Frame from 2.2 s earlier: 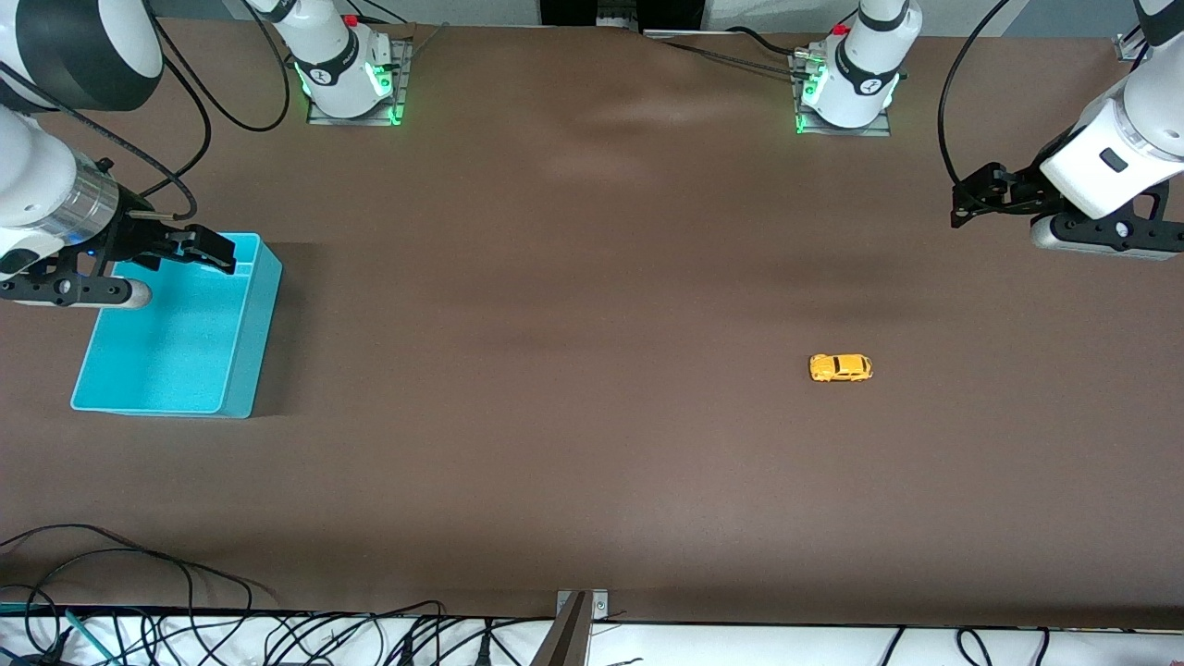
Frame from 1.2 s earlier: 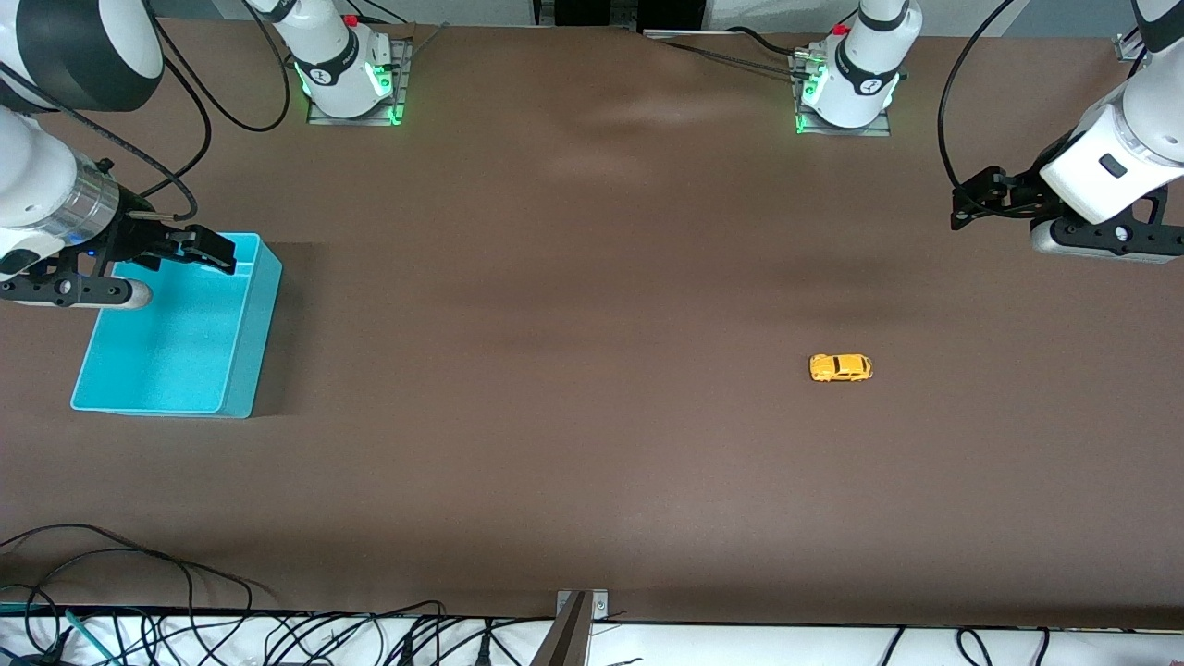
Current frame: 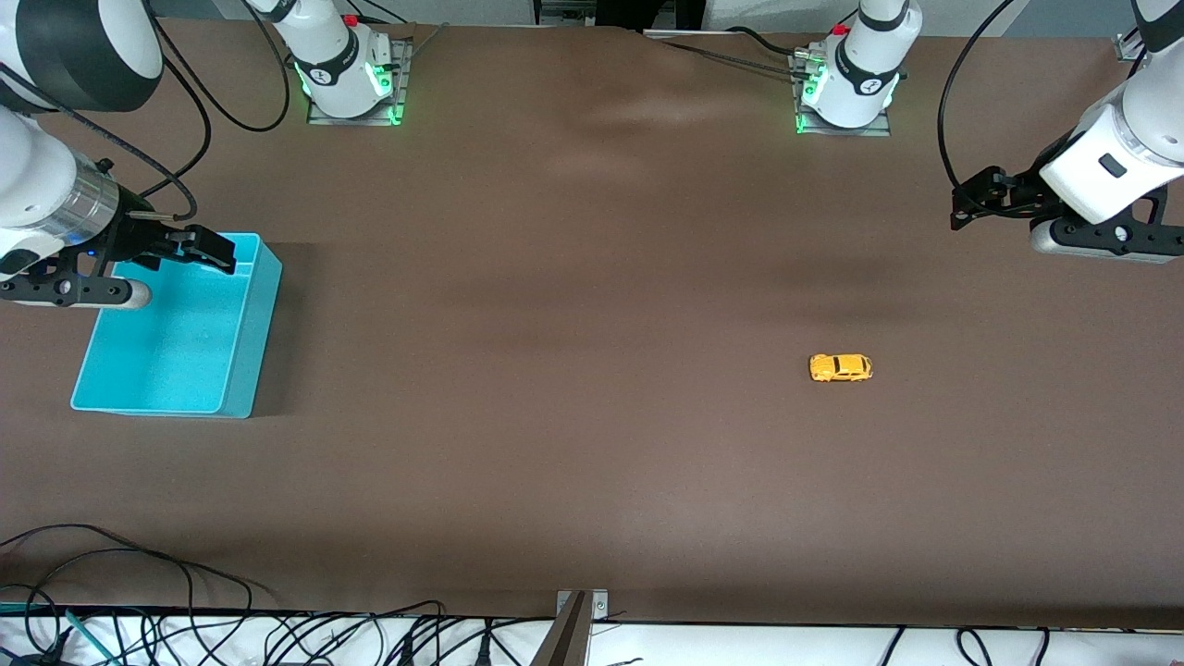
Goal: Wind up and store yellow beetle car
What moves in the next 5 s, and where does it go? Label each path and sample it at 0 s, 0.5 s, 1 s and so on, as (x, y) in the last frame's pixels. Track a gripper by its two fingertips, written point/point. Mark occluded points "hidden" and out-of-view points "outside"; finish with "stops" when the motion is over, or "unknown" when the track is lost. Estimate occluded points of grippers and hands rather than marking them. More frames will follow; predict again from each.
yellow toy beetle car: (840, 368) (840, 368) (840, 368) (840, 368) (840, 368) (840, 368) (840, 368) (840, 368) (840, 367) (847, 366) (880, 367)
robot's left gripper: (955, 222)/(1028, 229) (955, 222)/(1028, 229) (948, 214)/(1020, 229) (922, 235)/(980, 272) (880, 286)/(918, 335) (862, 330)/(879, 382) (850, 342)/(857, 391) (844, 347)/(849, 391) (843, 355)/(845, 377) (845, 355)/(847, 377) (901, 357)/(903, 379)

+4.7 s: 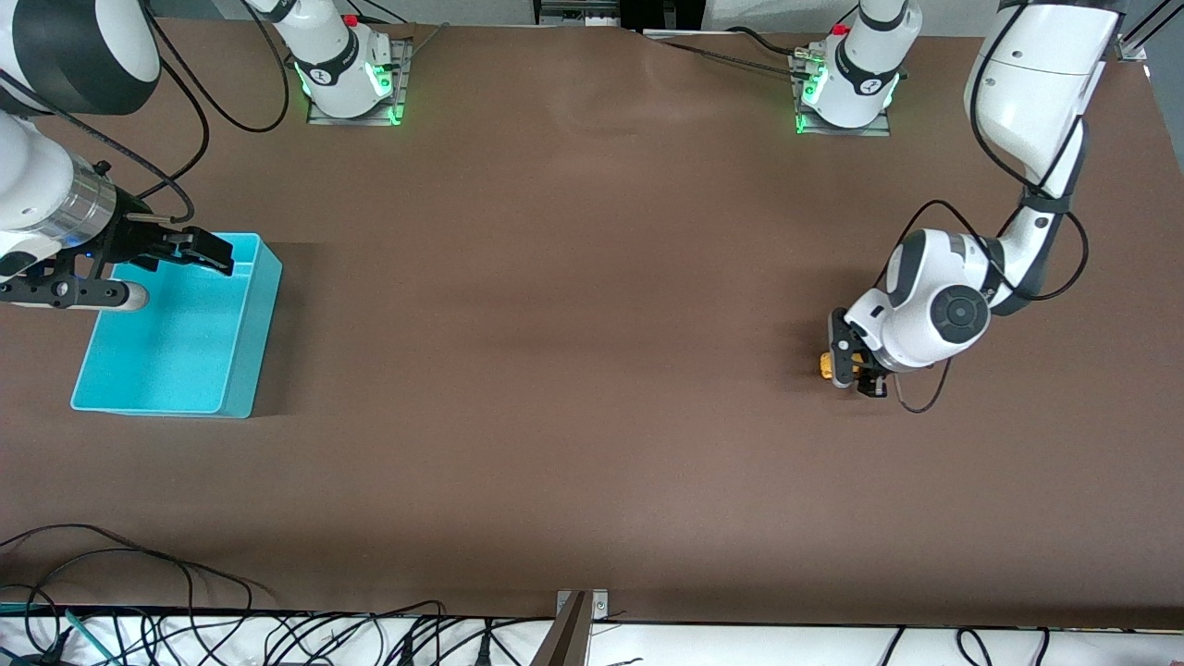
yellow toy beetle car: (851, 366) (895, 368) (939, 369) (910, 370) (744, 371) (438, 386) (311, 396) (300, 401) stops
robot's left gripper: (855, 355)/(857, 378) (928, 358)/(930, 380) (961, 360)/(964, 382) (959, 350)/(962, 395) (973, 329)/(976, 384) (965, 316)/(979, 373) (988, 294)/(1024, 352) (973, 285)/(1028, 334) (930, 256)/(1000, 287) (951, 224)/(1021, 242) (955, 222)/(1026, 238)
robot's right gripper: (158, 265)/(226, 268) (158, 265)/(226, 268) (158, 265)/(226, 268) (157, 265)/(225, 268) (157, 265)/(225, 268) (157, 265)/(224, 268) (157, 265)/(224, 268) (171, 286)/(237, 272) (218, 368)/(265, 327) (263, 417)/(285, 365) (295, 419)/(303, 369)

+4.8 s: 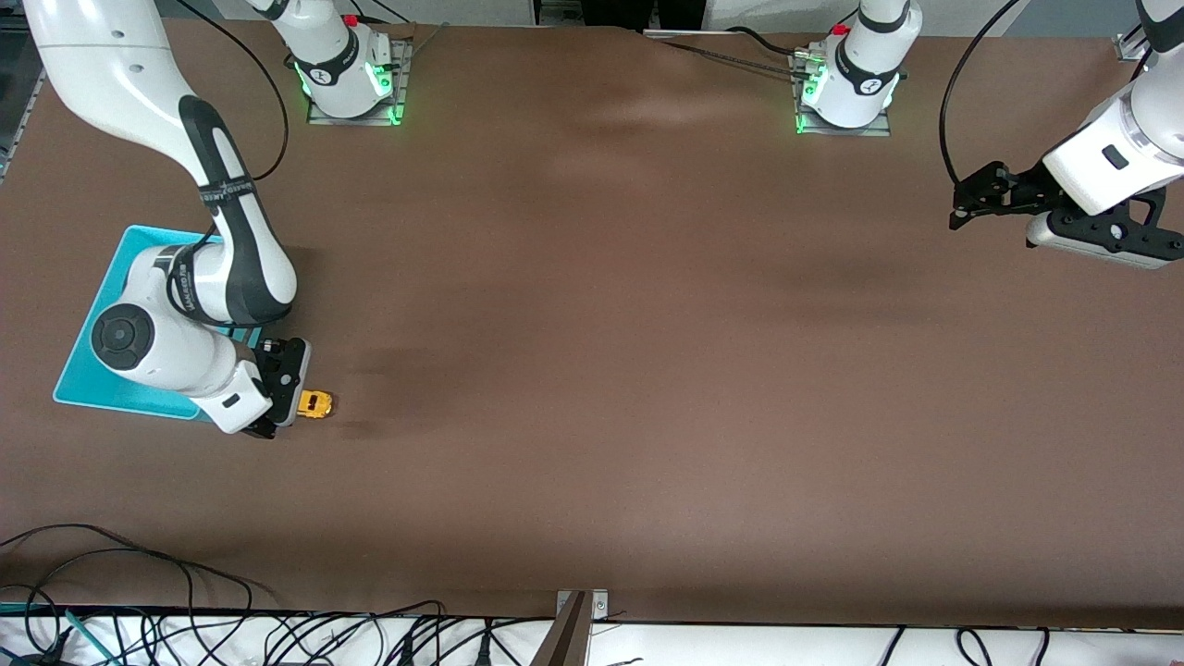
yellow toy beetle car: (300, 401) (300, 401) (300, 401) (292, 403) (230, 371) (208, 356) (197, 346) (187, 337) stops
robot's right gripper: (287, 420)/(299, 369) (292, 418)/(300, 369) (297, 411)/(302, 373) (292, 410)/(295, 387) (233, 389)/(242, 364) (154, 343)/(165, 319) (171, 344)/(182, 324) (180, 344)/(190, 323) (177, 354)/(191, 321) (126, 351)/(158, 307) (82, 332)/(140, 303)

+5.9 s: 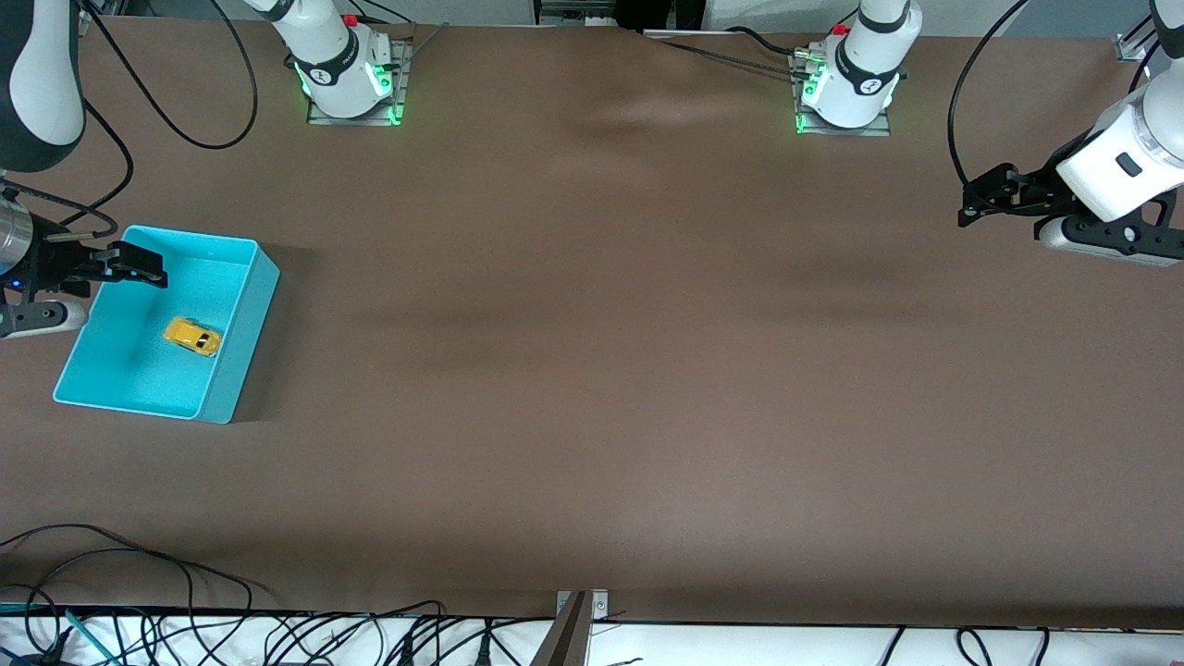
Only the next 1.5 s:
robot's right gripper: (92, 290)/(162, 281) (103, 275)/(174, 270) (110, 274)/(180, 272) (113, 271)/(184, 269)

